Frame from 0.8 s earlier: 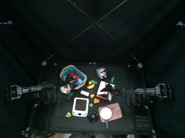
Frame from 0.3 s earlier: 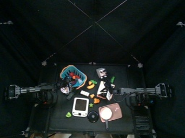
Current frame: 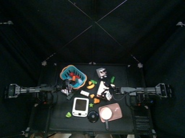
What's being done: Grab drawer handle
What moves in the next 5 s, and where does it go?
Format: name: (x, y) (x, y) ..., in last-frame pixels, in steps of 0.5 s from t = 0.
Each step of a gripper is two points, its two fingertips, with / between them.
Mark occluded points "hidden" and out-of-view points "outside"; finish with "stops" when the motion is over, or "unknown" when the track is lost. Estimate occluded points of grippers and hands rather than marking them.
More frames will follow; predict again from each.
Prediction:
robot's left gripper: (78, 83)/(79, 90) (80, 90)/(80, 97) (87, 95)/(87, 102) (93, 96)/(95, 102) (97, 97)/(100, 101) (100, 96)/(104, 99) (101, 96)/(104, 100) (102, 96)/(105, 99) (102, 96)/(106, 99) stops
robot's right gripper: (100, 97)/(102, 93) (102, 98)/(105, 94) (105, 96)/(107, 93) (106, 92)/(107, 90) (106, 90)/(107, 88) (107, 89)/(107, 88) stops

